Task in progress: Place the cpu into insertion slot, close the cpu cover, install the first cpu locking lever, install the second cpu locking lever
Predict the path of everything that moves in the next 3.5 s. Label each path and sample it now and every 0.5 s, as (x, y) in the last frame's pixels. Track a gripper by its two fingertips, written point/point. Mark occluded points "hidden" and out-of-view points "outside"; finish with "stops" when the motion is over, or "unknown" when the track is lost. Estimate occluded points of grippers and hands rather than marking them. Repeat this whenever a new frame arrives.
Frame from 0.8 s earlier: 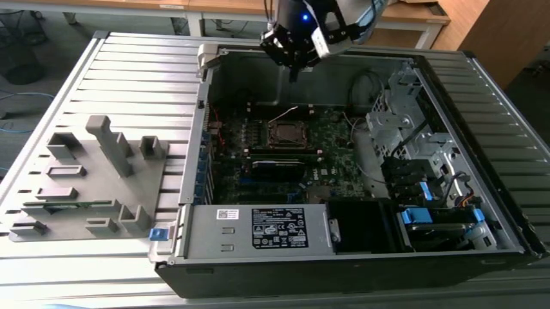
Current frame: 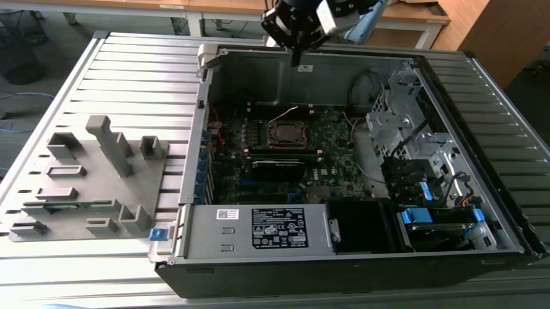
gripper: (295, 63)/(295, 63) (296, 52)/(296, 52) (298, 41)/(298, 41) (300, 29)/(300, 29) (302, 16)/(301, 16) stops

